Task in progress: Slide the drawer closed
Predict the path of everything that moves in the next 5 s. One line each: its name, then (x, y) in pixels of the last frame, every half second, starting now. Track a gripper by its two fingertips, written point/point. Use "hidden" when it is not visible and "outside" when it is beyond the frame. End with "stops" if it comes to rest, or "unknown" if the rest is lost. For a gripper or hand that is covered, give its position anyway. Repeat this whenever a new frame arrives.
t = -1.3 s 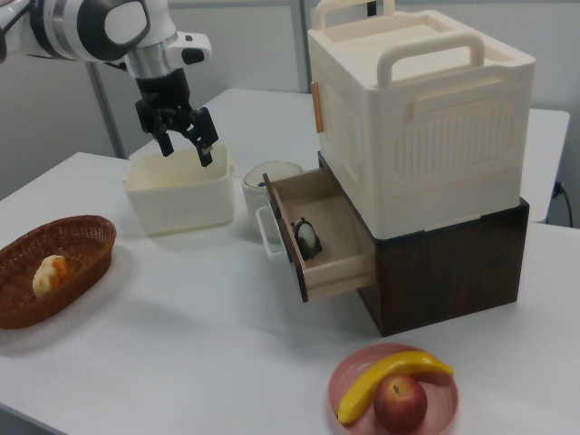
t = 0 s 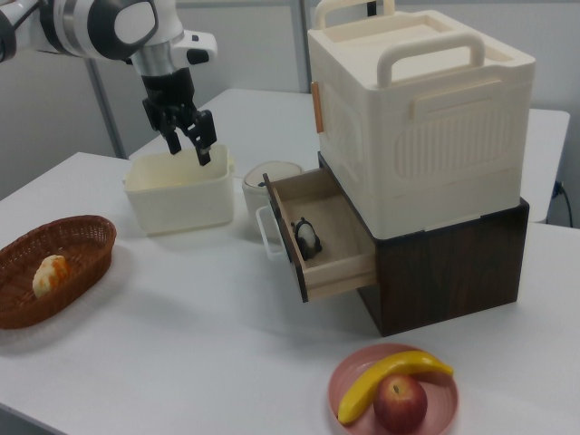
wooden drawer with white handle: (326, 231) (326, 231) (326, 231) (326, 231) (326, 231) (326, 231) (333, 229) (349, 224) (365, 220) (377, 216) (383, 213)
black and white toy penguin: (306, 238) (306, 238) (306, 238) (306, 238) (306, 238) (306, 238) (313, 236) (328, 232) (342, 227) (352, 224) hidden
gripper: (207, 164)/(179, 154) (183, 174)/(182, 174) (190, 217)/(190, 217) (217, 217)/(217, 217) (231, 229)/(231, 228) (244, 233)/(244, 233) (258, 232)/(258, 232) (269, 230)/(269, 229) (291, 221)/(291, 221) (304, 216)/(304, 216) (319, 217)/(319, 217)

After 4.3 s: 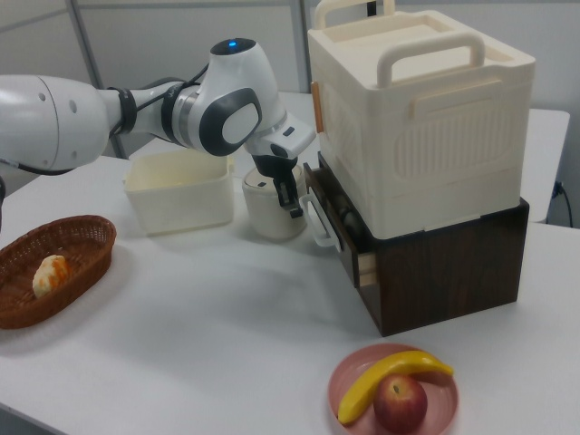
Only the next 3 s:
wooden drawer with white handle: (374, 217) (381, 214) (387, 212) stops
gripper: (299, 217)/(299, 216) (314, 215)/(314, 215) (322, 219)/(322, 218) (285, 218)/(285, 217) (207, 200)/(205, 199) (199, 185)/(165, 187) (211, 174)/(174, 166)

